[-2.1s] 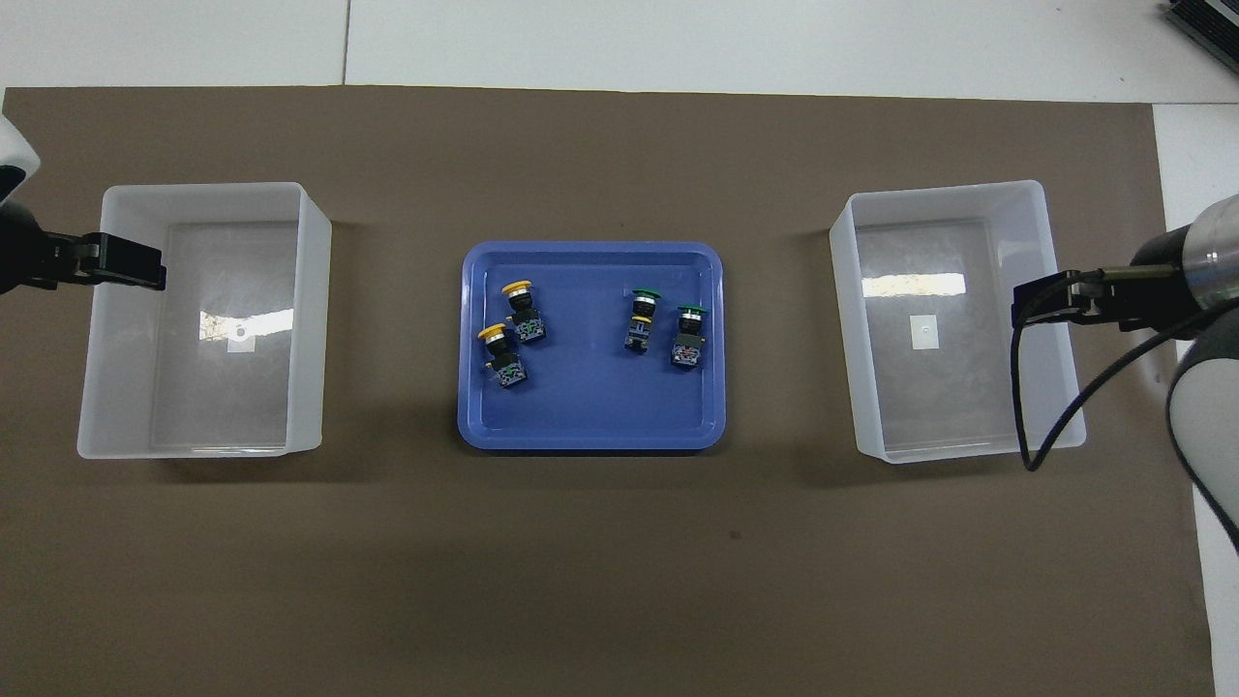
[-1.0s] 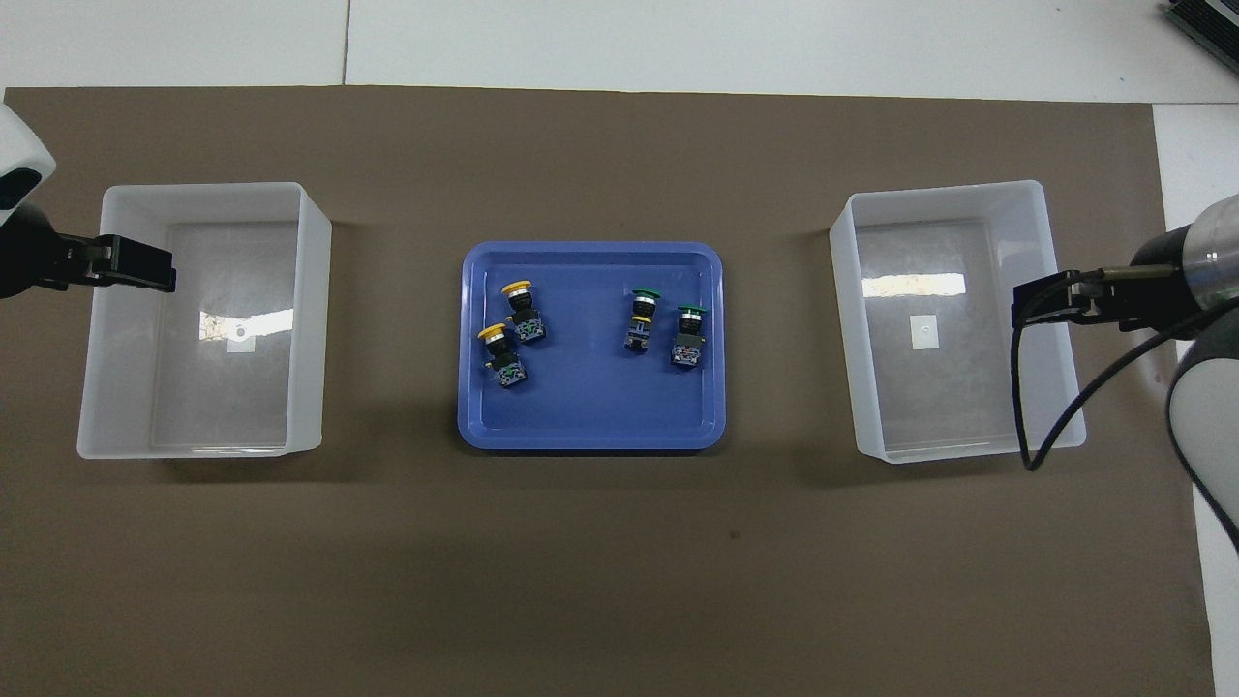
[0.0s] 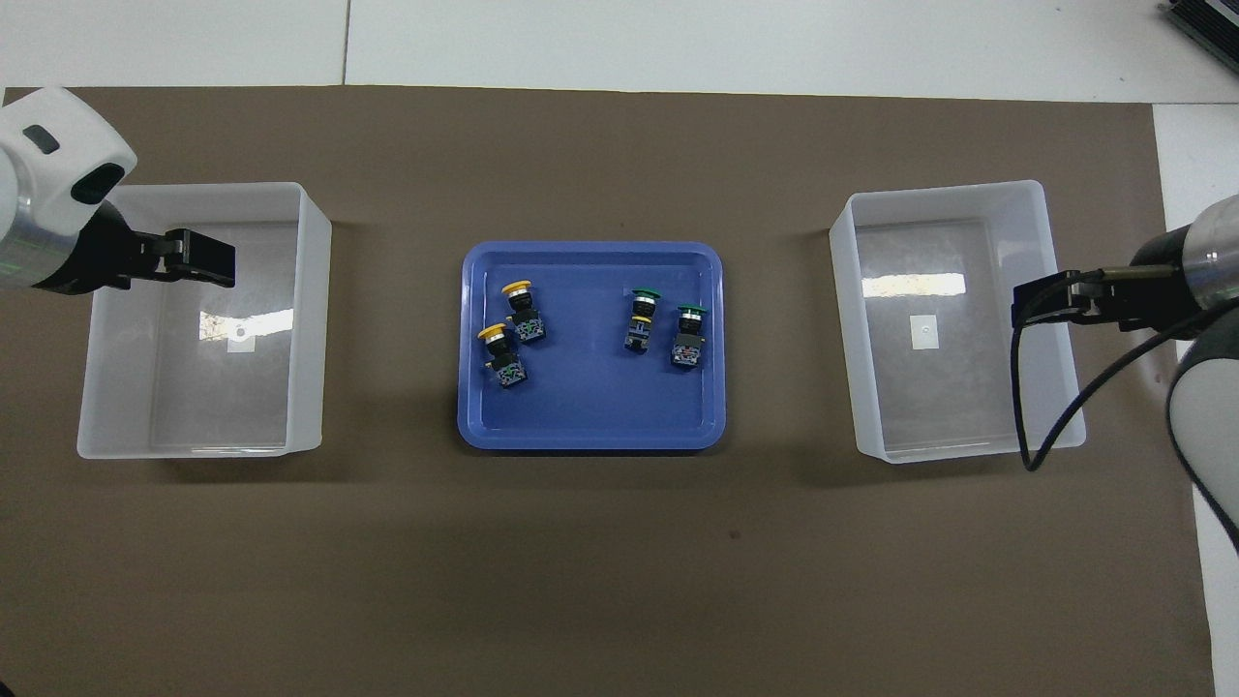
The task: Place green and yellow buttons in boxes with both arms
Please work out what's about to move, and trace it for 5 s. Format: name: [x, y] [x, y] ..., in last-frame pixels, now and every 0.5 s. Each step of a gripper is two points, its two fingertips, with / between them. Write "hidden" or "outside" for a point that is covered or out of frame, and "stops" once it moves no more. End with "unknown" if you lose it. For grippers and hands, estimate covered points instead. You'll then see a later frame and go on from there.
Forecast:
yellow button: [501, 354] [501, 354] [501, 354] [501, 354] [501, 354] [501, 354] [501, 354] hidden hidden hidden [457, 290]
robot's left gripper: [223, 274]/[124, 276] [320, 265]/[229, 274] [402, 282]/[319, 295] [466, 301]/[389, 316] [519, 321]/[450, 336] [534, 329]/[468, 345] [540, 341]/[475, 357] [537, 351]/[487, 365] [529, 356]/[498, 364] [520, 336]/[489, 345] [456, 277]/[421, 288]

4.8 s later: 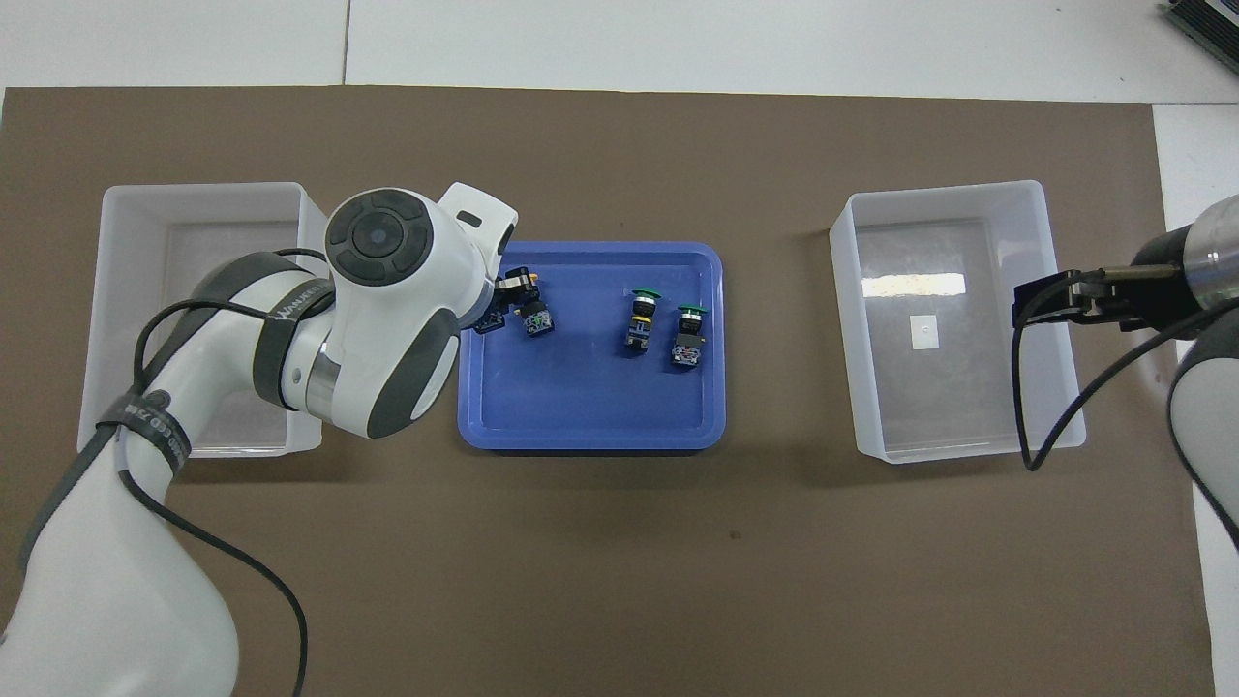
yellow button: [484, 304] [406, 268] [262, 233] [235, 269] [255, 290] [258, 295] [259, 298] hidden hidden [259, 298] [259, 298]
robot's left gripper: [496, 301]/[462, 312] [364, 250]/[326, 259] [221, 250]/[182, 253] [254, 284]/[219, 286] [269, 299]/[236, 301] [269, 279]/[195, 282] [299, 243]/[218, 242] [421, 255]/[345, 265] [497, 277]/[431, 298] [533, 286]/[474, 313] [547, 295]/[497, 318]
robot's right gripper: [1116, 321]/[1017, 318] [1116, 321]/[1017, 318] [1116, 321]/[1017, 318] [1116, 321]/[1017, 318] [1114, 320]/[1014, 318] [943, 288]/[851, 282] [775, 293]/[695, 282] [728, 297]/[654, 287] [675, 311]/[609, 300] [653, 322]/[603, 314] [640, 319]/[618, 316]

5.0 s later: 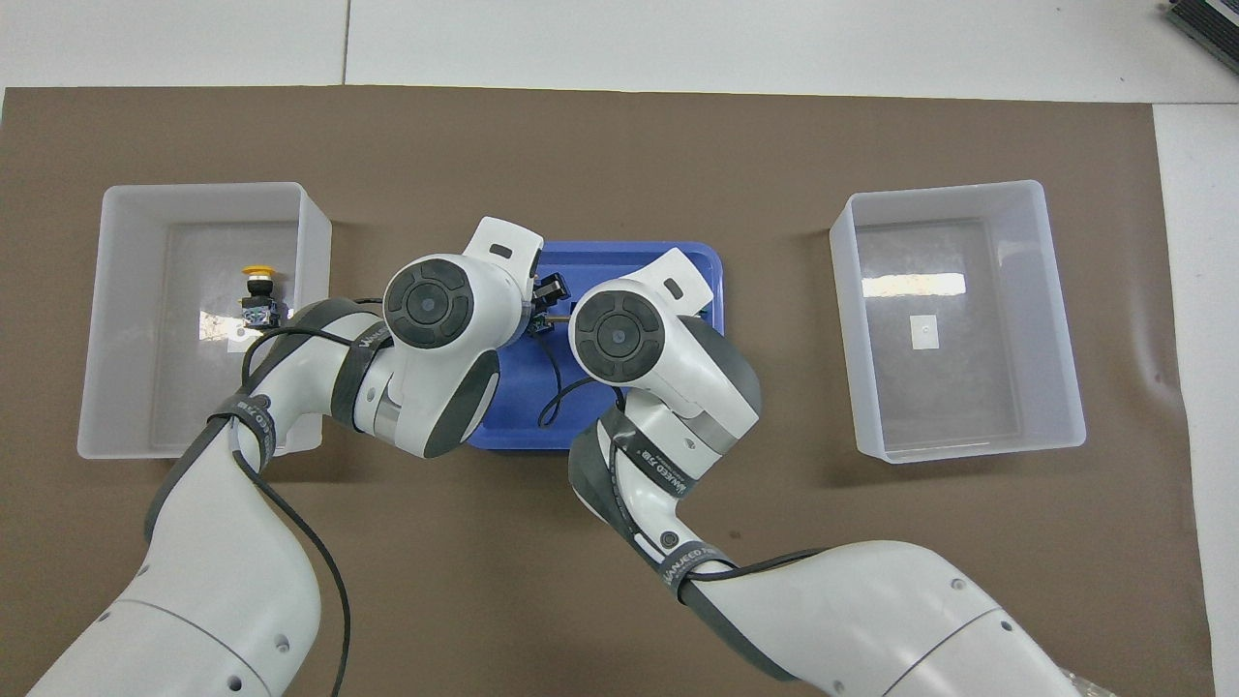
yellow button: [530, 306] [530, 306] [529, 303] [524, 297] [372, 250] [227, 230] [175, 238] [186, 285] [194, 304] stops
robot's left gripper: [547, 295]/[497, 318] [541, 301]/[512, 314] [540, 300]/[513, 312] [521, 276]/[494, 289] [393, 232]/[361, 243] [219, 230]/[183, 233] [192, 273]/[158, 273] [198, 300]/[162, 301] [181, 265]/[108, 264] [199, 246]/[118, 238] [178, 237]/[85, 226]
robot's right gripper: [641, 318]/[618, 315] [748, 265]/[722, 261] [880, 273]/[853, 273] [939, 291]/[914, 294] [922, 279]/[899, 283] [912, 278]/[885, 282] [969, 247]/[896, 258] [915, 259]/[835, 262] [801, 281]/[724, 272] [738, 304]/[664, 292] [708, 329]/[640, 316]

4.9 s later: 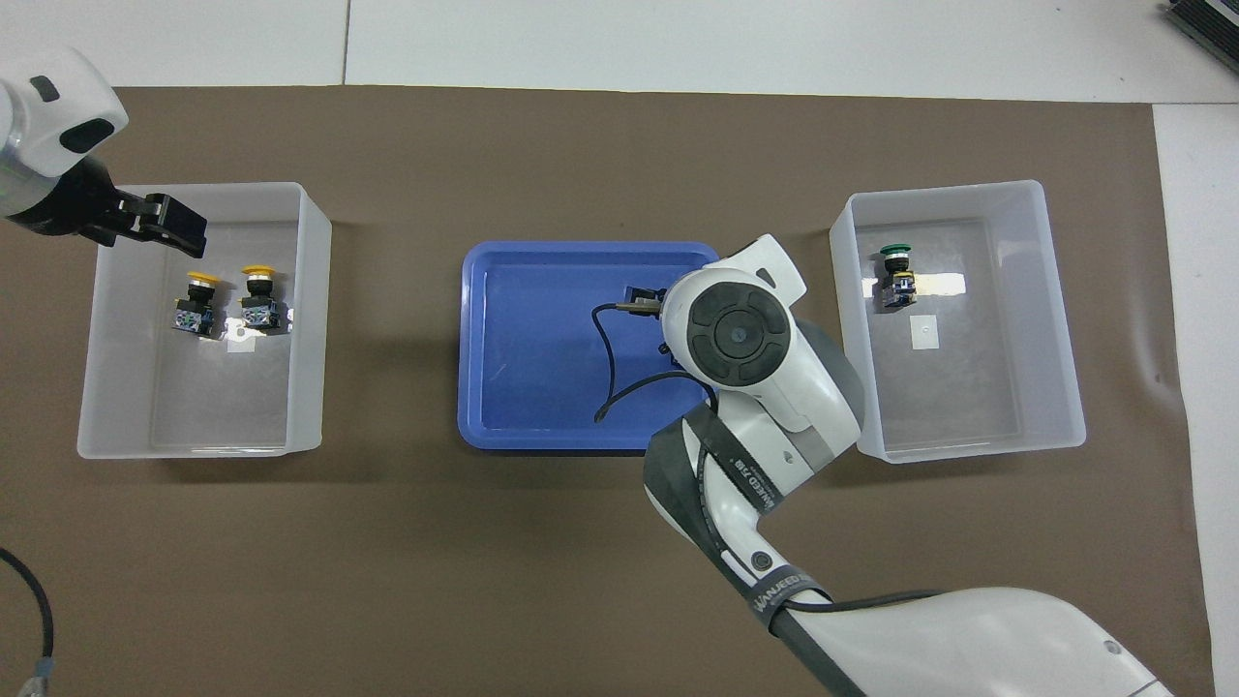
green button: hidden hidden hidden hidden [689, 315] [790, 279] [920, 255] [937, 257] [938, 254] [955, 256] [951, 263]
robot's left gripper: [189, 243]/[103, 232] [184, 246]/[84, 240] [203, 265]/[108, 262] [195, 264]/[99, 262] stops
robot's right gripper: [717, 319]/[647, 307] [701, 343]/[635, 329] [705, 349]/[640, 335] [685, 344]/[658, 338] [696, 326]/[667, 320] [856, 268]/[822, 267] [958, 275]/[925, 282] [952, 263]/[921, 272] [976, 258]/[945, 264] [968, 268]/[938, 273] [1014, 243]/[941, 254]

